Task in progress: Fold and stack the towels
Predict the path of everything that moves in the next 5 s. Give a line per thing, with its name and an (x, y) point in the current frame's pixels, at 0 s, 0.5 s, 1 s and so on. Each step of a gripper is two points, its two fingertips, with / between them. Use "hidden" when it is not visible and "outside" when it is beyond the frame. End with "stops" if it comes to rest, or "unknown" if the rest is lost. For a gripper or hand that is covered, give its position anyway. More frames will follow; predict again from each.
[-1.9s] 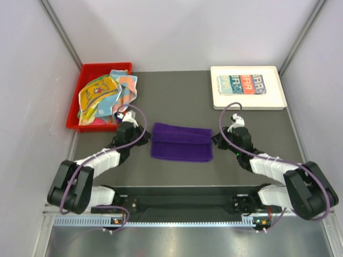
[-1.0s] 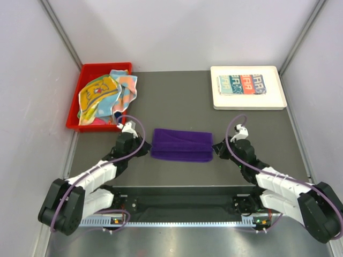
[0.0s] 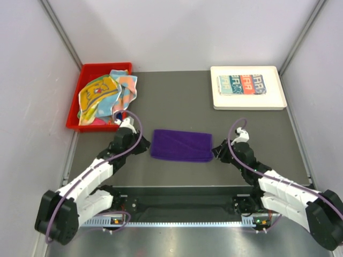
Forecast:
robot's left gripper: (148, 144)/(150, 144) (153, 152)/(153, 152) (147, 155)/(147, 155) (161, 146)/(161, 146) (161, 155)/(161, 155) (161, 155)/(161, 155) (157, 156)/(157, 156) (169, 141)/(170, 141) (164, 151)/(165, 151) (164, 151)/(165, 151) (159, 126)/(161, 126)
robot's right gripper: (212, 149)/(217, 150) (209, 153)/(213, 154) (212, 156)/(216, 157) (210, 141)/(217, 142) (211, 138)/(213, 138) (214, 137)/(214, 137) (213, 135)/(214, 135) (210, 132)/(217, 134) (206, 145)/(215, 147) (202, 144)/(208, 145) (204, 143)/(205, 143)

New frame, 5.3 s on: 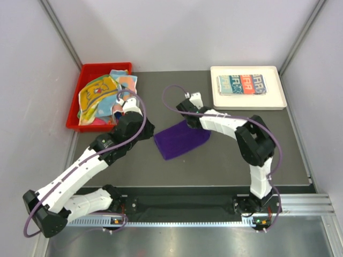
purple towel: (182, 138) (193, 112) (203, 91) (212, 83) (217, 82) (223, 80) (228, 78) (233, 79) (241, 83) stops
robot's left gripper: (152, 127)/(154, 126) (153, 134)/(155, 134) (158, 136)/(160, 136) (162, 134)/(163, 134) (164, 134)/(165, 134) (165, 134)/(166, 134) (165, 135)/(167, 135) (167, 136)/(168, 136) (169, 136)/(171, 136) (170, 124)/(173, 124) (113, 98)/(122, 91)
robot's right gripper: (203, 122)/(203, 122) (208, 92)/(208, 92) (218, 73)/(218, 73) (229, 69)/(229, 69) (234, 68)/(235, 68) (240, 66)/(240, 66) (245, 62)/(245, 62) (254, 64)/(254, 64) (255, 74)/(272, 72) (253, 66)/(272, 70) (192, 101)/(210, 100)

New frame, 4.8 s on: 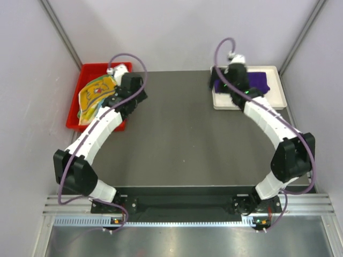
yellow-green patterned towel: (92, 107) (92, 107) (92, 107) (92, 106) (99, 103) (119, 100) (145, 109) (169, 127) (178, 138) stops
orange and grey-blue towel: (99, 93) (99, 93) (99, 92) (101, 91) (106, 91) (116, 93) (133, 99) (154, 111) (169, 120) stops
light blue and peach towel: (118, 94) (118, 94) (118, 94) (118, 94) (119, 94) (120, 97) (126, 104) (134, 111) (137, 112) stops
robot's left gripper: (132, 98)/(142, 93) (97, 107)/(104, 98) (90, 108)/(96, 99) (96, 102)/(96, 102) (105, 92)/(105, 92) (133, 86)/(133, 86) (165, 101)/(165, 101) (189, 125)/(190, 125) (162, 114)/(173, 111) (145, 120)/(158, 116) (150, 116)/(150, 116)
robot's right gripper: (210, 82)/(229, 84) (185, 109)/(202, 106) (181, 112)/(198, 110) (179, 115)/(195, 111) (177, 117)/(192, 113) (178, 117)/(194, 113) (191, 114)/(207, 114) (194, 112)/(210, 113) (192, 113)/(208, 114) (194, 120)/(210, 121) (189, 125)/(205, 123)

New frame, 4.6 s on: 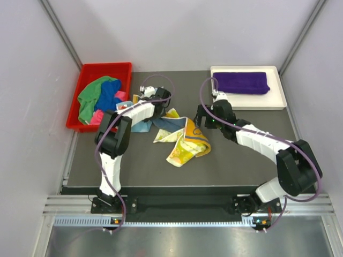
yellow-green patterned towel: (179, 140) (177, 139) (164, 131) (134, 109) (135, 113) (137, 115) (138, 115) (145, 117) (159, 119) (173, 122) (183, 131)
orange and grey-blue towel: (172, 122) (170, 120) (154, 109) (110, 89) (101, 107) (105, 109) (105, 110) (102, 112) stops
light blue and peach towel: (139, 112) (139, 112) (134, 106) (109, 96) (99, 113) stops
robot's left gripper: (146, 119)/(157, 115) (150, 116)/(150, 116) (143, 98)/(143, 98) (95, 75)/(95, 75) (73, 111)/(73, 111) (86, 114)/(90, 106) (110, 106)/(118, 99) (116, 107)/(117, 107) (94, 108)/(95, 106) (108, 103)/(115, 96) (146, 110)/(153, 106)
robot's right gripper: (194, 120)/(211, 120) (187, 128)/(203, 126) (192, 125)/(209, 123) (188, 130)/(205, 127) (182, 132)/(199, 128) (150, 128)/(165, 122) (145, 124)/(150, 122) (157, 120)/(157, 120) (187, 103)/(187, 103) (192, 113)/(192, 113) (198, 149)/(198, 149)

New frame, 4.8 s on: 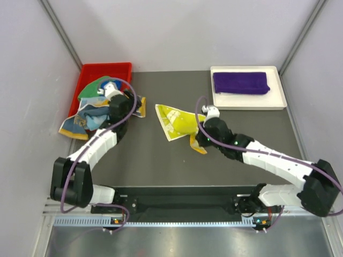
yellow-green patterned towel: (182, 124) (187, 145) (190, 153) (190, 153) (190, 153) (190, 153) (190, 153) (186, 150) (182, 144) stops
robot's left gripper: (130, 103)/(139, 98) (156, 134)/(161, 131) (158, 144)/(167, 140) (160, 144)/(163, 142) (152, 140)/(152, 140) (157, 139)/(164, 136) (160, 145)/(165, 143) (156, 132)/(156, 132) (161, 107)/(162, 107) (157, 108)/(163, 107) (157, 109)/(162, 108)
robot's right gripper: (196, 136)/(196, 136) (184, 173)/(189, 170) (191, 124)/(199, 123) (175, 109)/(182, 107) (175, 112)/(181, 110) (175, 113)/(182, 110) (178, 112)/(179, 111) (189, 118)/(189, 118) (194, 118)/(198, 118) (193, 107)/(201, 108) (197, 113)/(204, 114)

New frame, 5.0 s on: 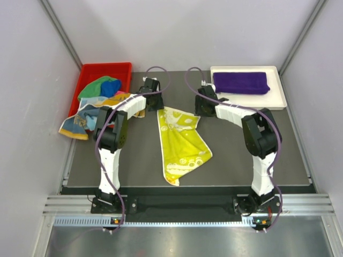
yellow-green patterned towel: (181, 144) (181, 144) (181, 144) (180, 138) (179, 120) (167, 141) (166, 151) (163, 155) stops
robot's left gripper: (157, 110)/(162, 108) (157, 110)/(162, 109) (160, 109)/(160, 109) (157, 101)/(157, 101) (156, 85)/(156, 85) (154, 109)/(154, 109) (160, 166)/(160, 166) (138, 175)/(138, 175) (136, 172)/(136, 172) stops
robot's right gripper: (197, 113)/(204, 114) (197, 117)/(202, 117) (199, 117)/(199, 117) (202, 102)/(202, 102) (213, 85)/(213, 85) (214, 105)/(214, 105) (197, 131)/(197, 131) (171, 147)/(173, 145) (169, 160)/(173, 158) (167, 159)/(170, 157) (169, 159)/(169, 159)

